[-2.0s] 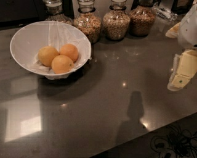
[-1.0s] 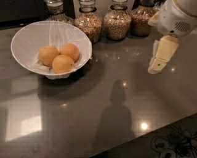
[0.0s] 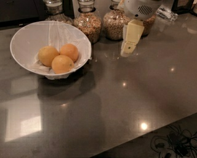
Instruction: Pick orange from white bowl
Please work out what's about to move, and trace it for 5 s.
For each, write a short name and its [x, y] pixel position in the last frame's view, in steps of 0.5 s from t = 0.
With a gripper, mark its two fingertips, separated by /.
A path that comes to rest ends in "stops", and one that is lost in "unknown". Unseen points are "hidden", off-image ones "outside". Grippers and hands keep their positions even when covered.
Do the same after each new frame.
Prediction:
robot gripper: [118, 8]/[123, 55] [107, 8]/[112, 55] [95, 8]/[103, 54] [87, 8]/[98, 53] [81, 11]/[93, 54] [75, 13]/[88, 55] [68, 18]/[85, 56] [66, 25]/[83, 53] [65, 31]/[79, 53] [63, 36]/[75, 54] [63, 39]/[73, 55]

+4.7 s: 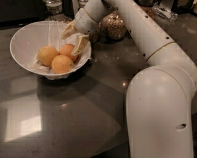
orange: [69, 53] [69, 53] [69, 53] [69, 53] [69, 53] [69, 53] [69, 53] [69, 53] [69, 53] [68, 53] [68, 47]
robot gripper: [63, 38]/[74, 54] [63, 40]/[73, 55] [62, 42]/[73, 56] [63, 41]/[74, 57] [61, 37]/[77, 60] [60, 36]/[78, 61] [60, 40]/[76, 62] [59, 44]/[75, 64] [61, 47]/[73, 62] [61, 47]/[73, 62] [61, 40]/[72, 57]

